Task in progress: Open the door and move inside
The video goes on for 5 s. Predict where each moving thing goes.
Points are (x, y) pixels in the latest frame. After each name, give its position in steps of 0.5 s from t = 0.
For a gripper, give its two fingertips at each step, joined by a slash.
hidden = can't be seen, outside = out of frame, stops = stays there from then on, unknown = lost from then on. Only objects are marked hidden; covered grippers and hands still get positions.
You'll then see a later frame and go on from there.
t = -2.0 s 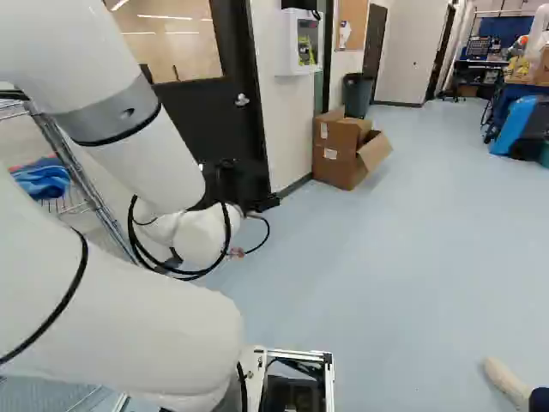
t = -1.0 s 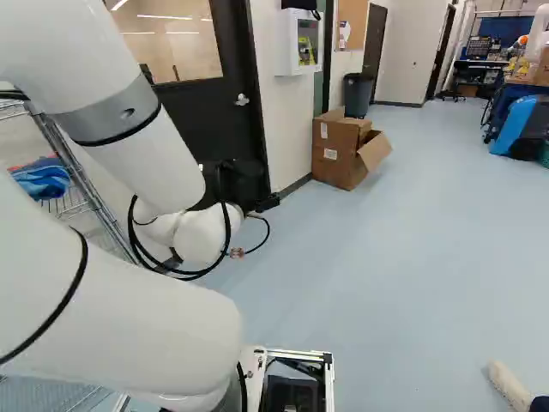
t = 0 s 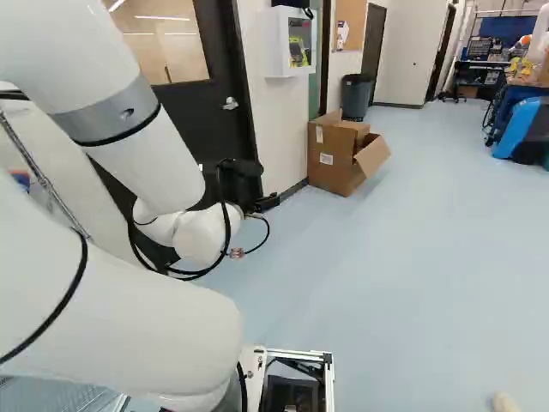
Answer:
black door with window and silver handle: (159, 127) (151, 132) (143, 136) (146, 139) (152, 141) (159, 143) (170, 145) stops
black robot gripper: (275, 195)/(279, 201) (275, 195)/(279, 201) (275, 195)/(279, 201) (275, 195)/(279, 201) (275, 195)/(279, 201) (275, 195)/(279, 201) (275, 195)/(279, 201) (275, 195)/(279, 201) (276, 193)/(279, 199) (276, 182)/(280, 188) (277, 168)/(281, 174)

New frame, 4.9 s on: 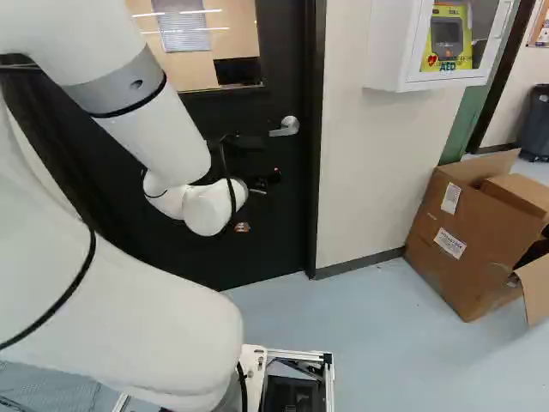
black robot gripper: (277, 171)/(280, 177) (278, 157)/(281, 163) (278, 143)/(282, 149) (280, 127)/(284, 133) (282, 115)/(286, 120) (282, 117)/(287, 123) (283, 125)/(287, 130) (282, 132)/(286, 138) (282, 141)/(286, 146) (285, 143)/(289, 148) (288, 146)/(292, 151)

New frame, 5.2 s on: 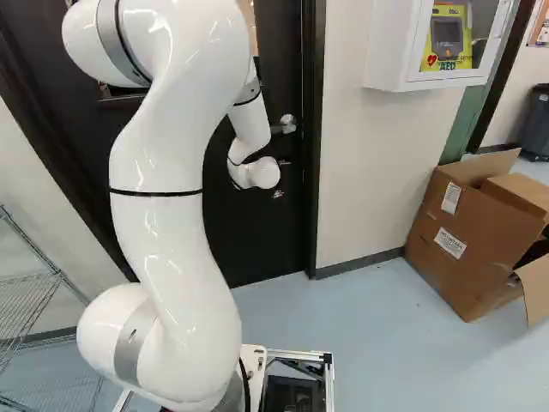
black door with window and silver handle: (174, 144) (173, 143) (172, 141) (170, 140) (169, 139) (167, 138) stops
black robot gripper: (289, 148)/(293, 152) (291, 145)/(295, 150) (292, 143)/(296, 147) (288, 141)/(292, 145) (281, 140)/(285, 144) (275, 139)/(279, 143) (270, 138)/(274, 142) stops

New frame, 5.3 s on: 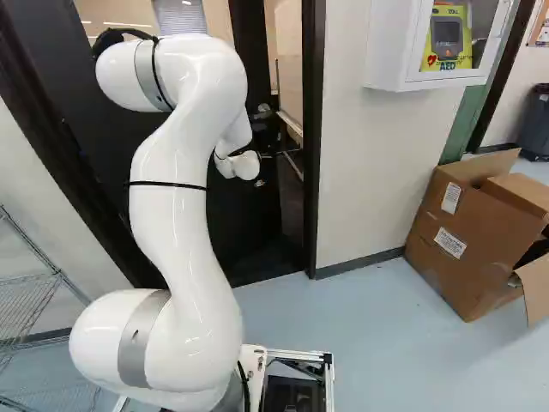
black door with window and silver handle: (165, 136) (165, 136) (165, 136) (165, 136) (165, 136) (165, 136) (165, 136) (165, 136) (167, 136) (179, 136) (199, 136)
black robot gripper: (272, 142)/(276, 146) (273, 145)/(278, 149) (275, 148)/(279, 153) (277, 154)/(281, 158) (280, 160)/(284, 165) (281, 169)/(285, 174) (283, 177)/(287, 183) (284, 183)/(287, 189) stops

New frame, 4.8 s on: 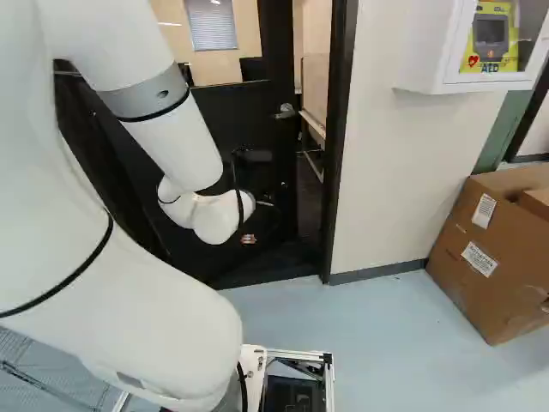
black door with window and silver handle: (190, 136) (209, 137) (219, 138) (221, 141) (222, 144) (222, 148) (219, 151) (215, 155) (211, 158) stops

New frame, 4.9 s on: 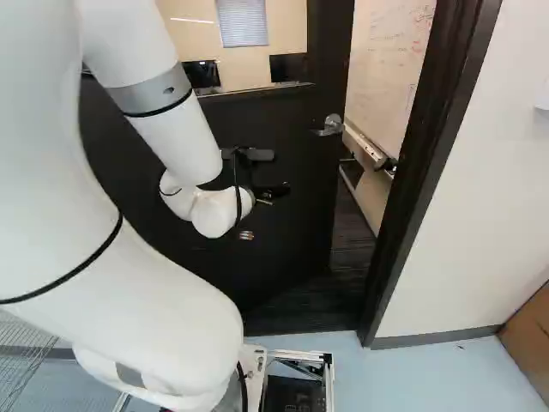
black door with window and silver handle: (210, 159) (209, 158) (208, 158) (207, 158) (200, 157) (195, 156) (187, 155) (180, 154) (172, 153) (164, 153) (155, 152)
black robot gripper: (286, 184)/(289, 190) (281, 181)/(284, 187) (275, 178)/(279, 184) (270, 175)/(274, 181) (263, 173)/(266, 179) (256, 170)/(259, 176) (248, 165)/(251, 171) (239, 159)/(243, 165) (230, 155)/(235, 160) (220, 150)/(225, 155) (208, 147)/(214, 151)

